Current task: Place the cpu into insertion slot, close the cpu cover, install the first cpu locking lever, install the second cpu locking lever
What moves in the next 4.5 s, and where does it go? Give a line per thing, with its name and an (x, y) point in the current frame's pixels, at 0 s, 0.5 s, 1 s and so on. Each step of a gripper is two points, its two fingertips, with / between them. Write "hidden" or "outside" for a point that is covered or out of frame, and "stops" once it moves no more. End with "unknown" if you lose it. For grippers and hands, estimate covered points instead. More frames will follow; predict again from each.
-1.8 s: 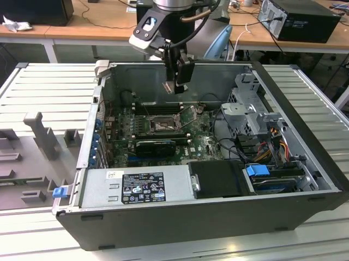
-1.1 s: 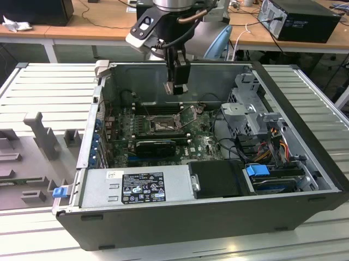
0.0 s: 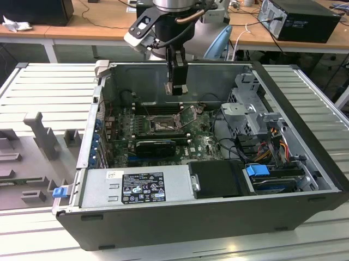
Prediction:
silver CPU chip: (176, 88) (176, 88) (176, 89) (176, 90) (176, 92) (176, 96) (175, 97) stops
gripper: (177, 95)/(174, 84) (176, 95)/(174, 84) (176, 96)/(175, 84) (176, 96)/(175, 85) (176, 98)/(175, 87) (175, 102)/(174, 91) (175, 103)/(174, 92) stops

